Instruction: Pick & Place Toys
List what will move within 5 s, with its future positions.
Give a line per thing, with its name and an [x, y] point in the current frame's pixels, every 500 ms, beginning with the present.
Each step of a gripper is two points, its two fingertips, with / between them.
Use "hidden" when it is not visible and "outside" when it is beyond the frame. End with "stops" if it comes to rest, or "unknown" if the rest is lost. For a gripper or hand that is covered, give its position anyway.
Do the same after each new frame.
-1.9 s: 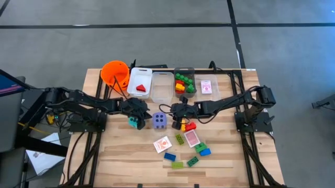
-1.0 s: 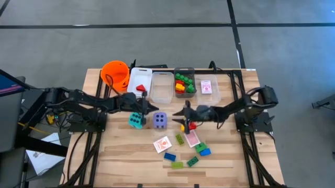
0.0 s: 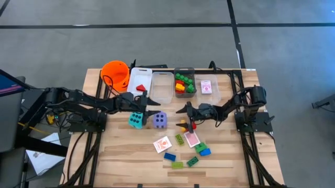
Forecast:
robot's left gripper: [161, 106]/[161, 112] [161, 106]/[161, 112] [161, 106]/[161, 112] [161, 106]/[161, 112] [160, 107]/[160, 113] [160, 109]/[160, 115] [161, 110]/[160, 116] [161, 110]/[160, 117] [160, 112]/[160, 117] [158, 117]/[158, 122] [153, 121]/[154, 125]
robot's right gripper: [175, 124]/[175, 112] [172, 125]/[173, 113] [171, 124]/[172, 111] [170, 119]/[173, 107] [170, 121]/[172, 109] [168, 123]/[169, 110] [166, 124]/[167, 111] [162, 127]/[162, 114] [163, 129]/[162, 116] [163, 124]/[165, 111] [164, 126]/[164, 113]

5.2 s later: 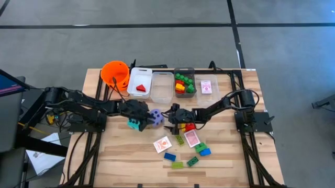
purple foam die: [156, 118] [154, 112] [154, 113] [154, 111] [154, 110] [154, 109] [154, 109] [154, 109] [155, 109] [157, 113] [157, 116]
robot's left gripper: [153, 118]/[154, 122] [154, 115]/[155, 120] [154, 120]/[154, 126] [149, 116]/[150, 122] [146, 109]/[148, 114] [144, 104]/[147, 109] [146, 98]/[149, 103] [153, 97]/[156, 101] [156, 101]/[159, 105] [158, 108]/[160, 113] [158, 113]/[160, 118]
robot's right gripper: [164, 126]/[164, 113] [163, 125]/[164, 113] [164, 126]/[164, 113] [164, 126]/[164, 113] [164, 126]/[164, 113] [164, 122]/[166, 109] [164, 119]/[167, 107] [164, 116]/[168, 104] [165, 116]/[168, 104] [165, 116]/[168, 104] [167, 122]/[169, 110]

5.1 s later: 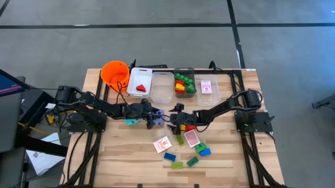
purple foam die: [158, 117] [158, 122] [158, 122] [158, 122] [158, 122] [158, 122] [155, 123] stops
robot's left gripper: [158, 113]/[160, 118] [160, 117]/[161, 123] [160, 116]/[161, 122] [160, 116]/[161, 121] [160, 116]/[162, 121] [160, 116]/[162, 121] [160, 116]/[162, 121] [161, 113]/[162, 119] [146, 117]/[148, 122] stops
robot's right gripper: [167, 124]/[169, 112] [165, 129]/[166, 115] [163, 127]/[166, 114] [162, 126]/[165, 113] [163, 127]/[165, 114] [162, 128]/[164, 116] [159, 128]/[160, 116] stops

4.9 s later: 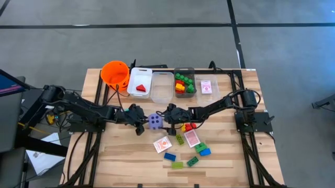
robot's right gripper: [160, 128]/[161, 115] [160, 126]/[161, 113] [161, 126]/[162, 113] [162, 124]/[163, 111] [162, 127]/[162, 114] [162, 127]/[162, 113] [162, 127]/[162, 114] [162, 124]/[164, 110] stops

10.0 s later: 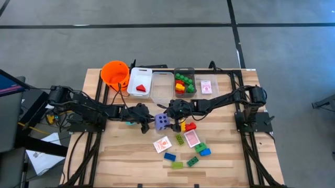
purple foam die: [162, 122] [162, 122] [163, 122] [162, 124] [162, 120] [159, 101] [158, 85] [159, 82] [160, 80] [160, 81] [161, 87]
robot's left gripper: [154, 118]/[155, 120] [154, 118]/[155, 120] [154, 117]/[155, 120] [154, 117]/[155, 120] [156, 115]/[157, 118] [148, 104]/[149, 107] [144, 102]/[145, 105] stops
robot's right gripper: [165, 127]/[164, 114] [166, 127]/[165, 114] [167, 130]/[166, 117] [166, 129]/[165, 118] [166, 127]/[165, 116] [165, 120]/[165, 109] [162, 85]/[167, 75] [161, 81]/[166, 72] stops

